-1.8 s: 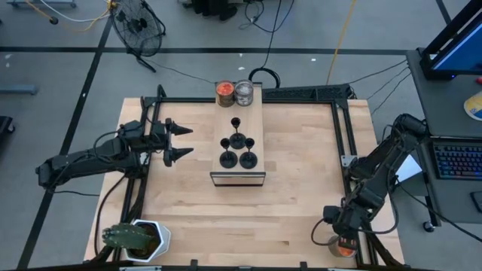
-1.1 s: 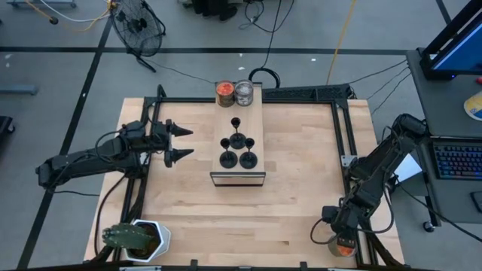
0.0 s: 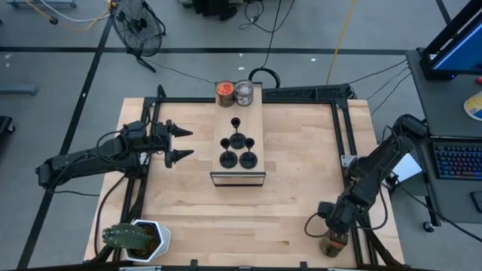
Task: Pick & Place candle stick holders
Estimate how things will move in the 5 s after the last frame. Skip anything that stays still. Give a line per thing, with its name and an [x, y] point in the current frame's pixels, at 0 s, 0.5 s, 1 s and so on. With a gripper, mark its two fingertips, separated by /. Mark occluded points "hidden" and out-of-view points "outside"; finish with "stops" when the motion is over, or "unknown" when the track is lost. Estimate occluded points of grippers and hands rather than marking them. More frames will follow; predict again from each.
orange candle in glass jar: [333, 243] [314, 230] [307, 191] [293, 142] [276, 114] [261, 109] [248, 106] [244, 110] [242, 114] [244, 116] [246, 118]
robot's right gripper: [338, 233]/[338, 233] [318, 221]/[318, 221] [311, 184]/[311, 184] [304, 130]/[304, 130] [280, 99]/[280, 99] [264, 90]/[264, 90] [254, 93]/[254, 93] [246, 99]/[246, 99] [243, 100]/[243, 100] stops

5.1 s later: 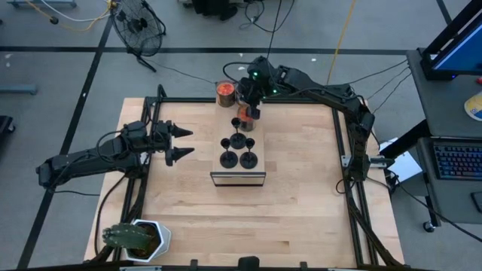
orange candle in glass jar: [246, 118] [247, 118] [247, 118] [246, 118] [242, 116] [239, 115] [239, 115] [239, 115] [238, 112] stops
robot's right gripper: [240, 99]/[240, 98] [248, 93]/[248, 93] [266, 116]/[266, 116] [256, 119]/[256, 119] [250, 114]/[250, 114] [252, 123]/[252, 123] [247, 128]/[247, 128] [242, 126]/[242, 126] [241, 117]/[241, 117] [241, 113]/[241, 113] [248, 102]/[248, 102]

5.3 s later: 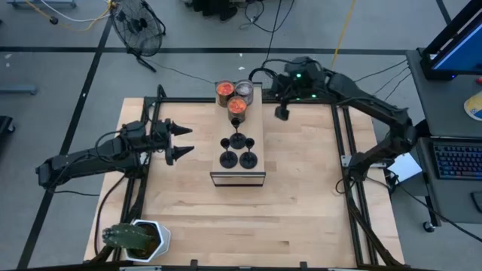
robot's left gripper: [193, 131]/[194, 147] [190, 132]/[187, 152] [192, 136]/[190, 155] [193, 143]/[190, 161] [193, 144]/[190, 163] [192, 143]/[189, 162] [193, 144]/[190, 163] stops
robot's right gripper: [266, 93]/[266, 93] [289, 97]/[289, 97] [309, 110]/[309, 110] [317, 123]/[317, 123] [313, 123]/[313, 123] [306, 128]/[306, 128] [304, 133]/[304, 133] stops

